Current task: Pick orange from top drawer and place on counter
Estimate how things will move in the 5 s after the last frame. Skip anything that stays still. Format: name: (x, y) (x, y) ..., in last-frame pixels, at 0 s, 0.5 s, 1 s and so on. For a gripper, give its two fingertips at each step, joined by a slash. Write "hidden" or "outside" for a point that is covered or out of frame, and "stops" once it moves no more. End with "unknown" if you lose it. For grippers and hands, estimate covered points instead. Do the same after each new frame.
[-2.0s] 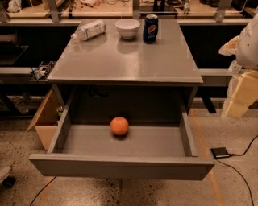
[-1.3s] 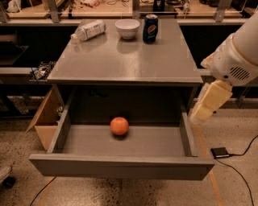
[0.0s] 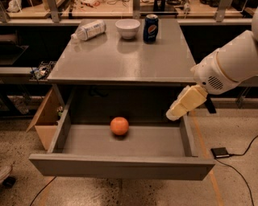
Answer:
orange: (119, 126) (119, 126) (119, 126) (119, 126) (119, 126) (119, 126) (119, 126) (119, 126) (119, 126) (116, 129) (115, 130)
robot gripper: (170, 117)/(191, 71) (157, 126)/(181, 86) (146, 136)/(168, 101) (132, 139)/(154, 107) (117, 140)/(138, 110) (110, 138)/(130, 111) (105, 138)/(125, 111) (101, 137)/(121, 112) (102, 136)/(120, 114) (106, 132)/(118, 123) (106, 132)/(117, 123)

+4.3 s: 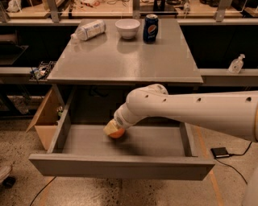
robot gripper: (106, 132)/(119, 122) (106, 132)/(118, 123) (106, 132)/(117, 123) (106, 132)/(117, 123) (106, 132)/(117, 124) (105, 133)/(118, 122) (102, 136)/(119, 118) (101, 139)/(120, 116) (102, 140)/(119, 118) (107, 135)/(118, 121) (108, 131)/(120, 117)

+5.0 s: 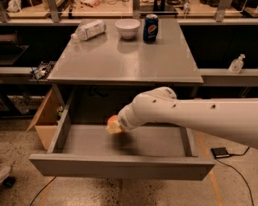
orange: (117, 124) (128, 112) (140, 99) (148, 86) (148, 73) (147, 62) (142, 60) (139, 60) stops
robot gripper: (108, 131)/(120, 117) (120, 118)/(131, 105) (131, 106)/(142, 92) (139, 93)/(149, 79) (138, 80)/(149, 66) (137, 69)/(148, 56) (133, 66)/(144, 54) (131, 66)/(141, 54) (131, 67)/(142, 54) (131, 67)/(143, 54) (125, 70)/(144, 48)

